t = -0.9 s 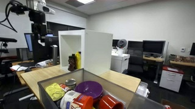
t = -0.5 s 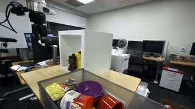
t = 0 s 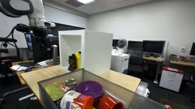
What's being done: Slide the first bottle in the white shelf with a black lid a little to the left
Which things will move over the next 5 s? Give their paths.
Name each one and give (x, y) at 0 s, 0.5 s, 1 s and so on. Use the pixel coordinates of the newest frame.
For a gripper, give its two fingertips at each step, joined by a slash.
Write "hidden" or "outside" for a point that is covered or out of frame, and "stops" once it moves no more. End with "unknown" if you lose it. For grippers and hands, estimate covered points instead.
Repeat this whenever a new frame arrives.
black robot gripper: (48, 50)/(41, 50) (53, 54)/(47, 53) (58, 56)/(53, 55) (64, 60)/(63, 55) (68, 63)/(68, 58) (70, 64)/(71, 58) (71, 65)/(72, 59) (72, 66)/(72, 59) (72, 67)/(72, 60) stops

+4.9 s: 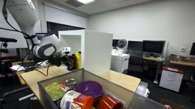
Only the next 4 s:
black robot gripper: (71, 68)/(71, 61) (71, 68)/(71, 61) (70, 68)/(71, 62) (67, 66)/(68, 60) (58, 60)/(56, 56) (43, 50)/(38, 49) (27, 45)/(18, 44) (22, 41)/(13, 40) (22, 41)/(13, 40)

